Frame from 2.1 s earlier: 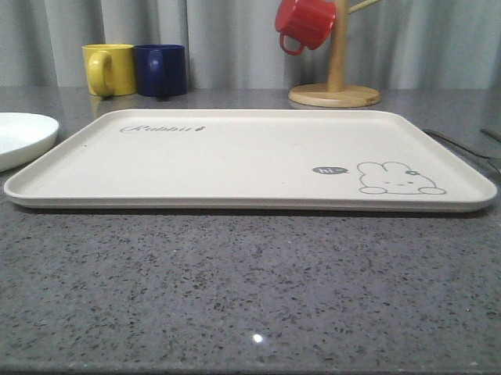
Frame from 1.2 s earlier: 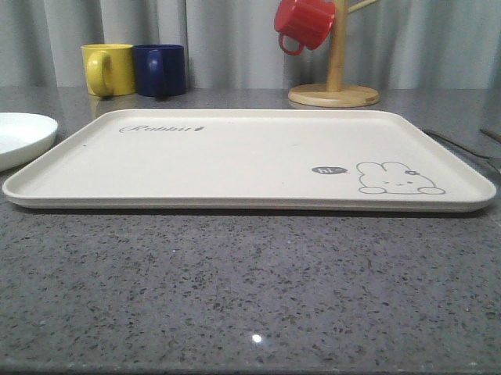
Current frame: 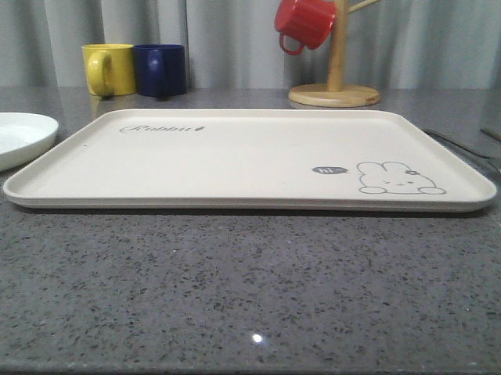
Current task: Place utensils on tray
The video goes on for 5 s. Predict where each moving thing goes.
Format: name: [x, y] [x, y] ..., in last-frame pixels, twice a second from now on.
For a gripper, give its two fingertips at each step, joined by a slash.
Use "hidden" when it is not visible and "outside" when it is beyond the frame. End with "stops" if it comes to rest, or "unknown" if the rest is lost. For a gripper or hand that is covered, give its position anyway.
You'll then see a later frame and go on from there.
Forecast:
white round plate: [25, 141] [25, 141] [25, 141] [25, 141] [21, 137] [27, 110] [50, 37] [130, 78] [179, 130] [182, 148] [182, 148]
robot's left gripper: outside outside outside outside outside outside outside [60, 13]/[61, 13] [98, 68]/[99, 68] [99, 85]/[106, 83] [89, 33]/[109, 24]

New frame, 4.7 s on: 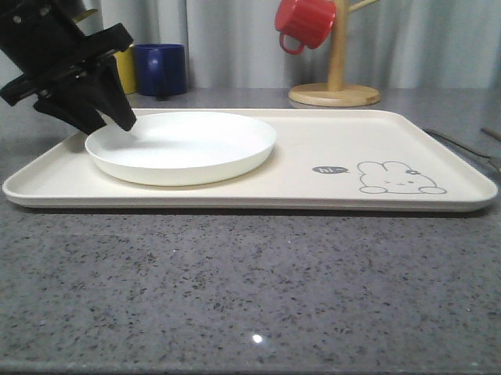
robot's left gripper: [95, 81]/[113, 74] outside outside outside stops
robot's right gripper: outside outside outside outside outside outside outside outside outside [497, 95]/outside [467, 139]/outside

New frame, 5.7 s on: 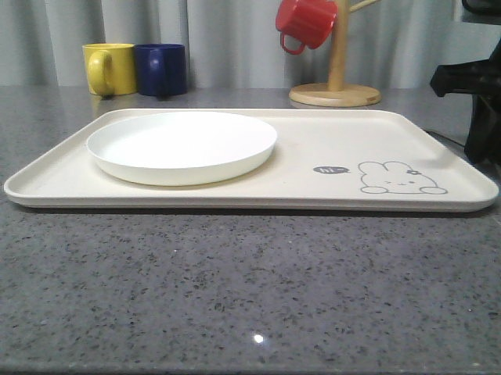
silver fork: [467, 150] [462, 135] [448, 77] [385, 107] [333, 134] [321, 151] [316, 158] stops
robot's right gripper: [477, 154]/[493, 156] [479, 139]/[485, 140] [436, 71]/[443, 73] [378, 83]/[385, 84] [321, 119]/[327, 120] [315, 138]/[321, 139] [299, 146]/[333, 150] [349, 90]/[391, 93] outside outside outside

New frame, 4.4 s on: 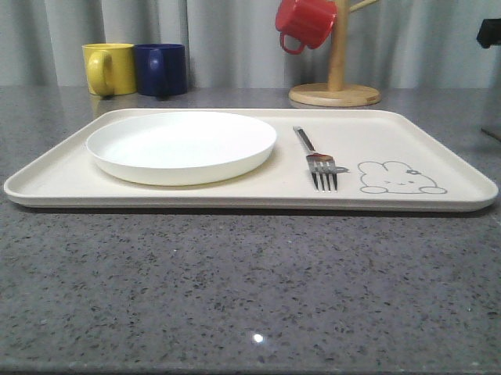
pair of metal chopsticks: [492, 135] [492, 135] [492, 135] [480, 73] [385, 126] [358, 155] [356, 158] [353, 160] stops
robot's right gripper: outside outside outside [482, 75]/[493, 76] [359, 107]/[369, 108] [349, 135]/[358, 136] [342, 135]/[363, 138] [393, 105]/[423, 106] outside outside outside

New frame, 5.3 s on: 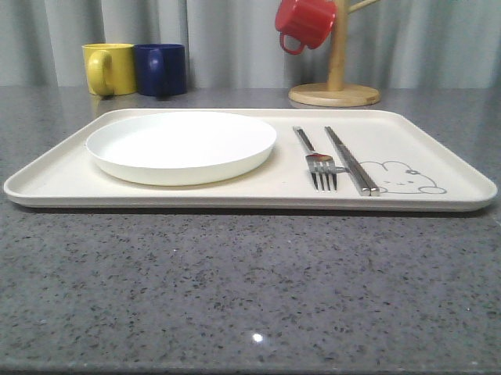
silver spoon: hidden hidden hidden [408, 150] [399, 163] stops
robot's right gripper: outside outside [455, 71]/[462, 73] [387, 136]/[394, 136] [373, 143]/[401, 147] [433, 64]/[467, 69] outside outside outside stops

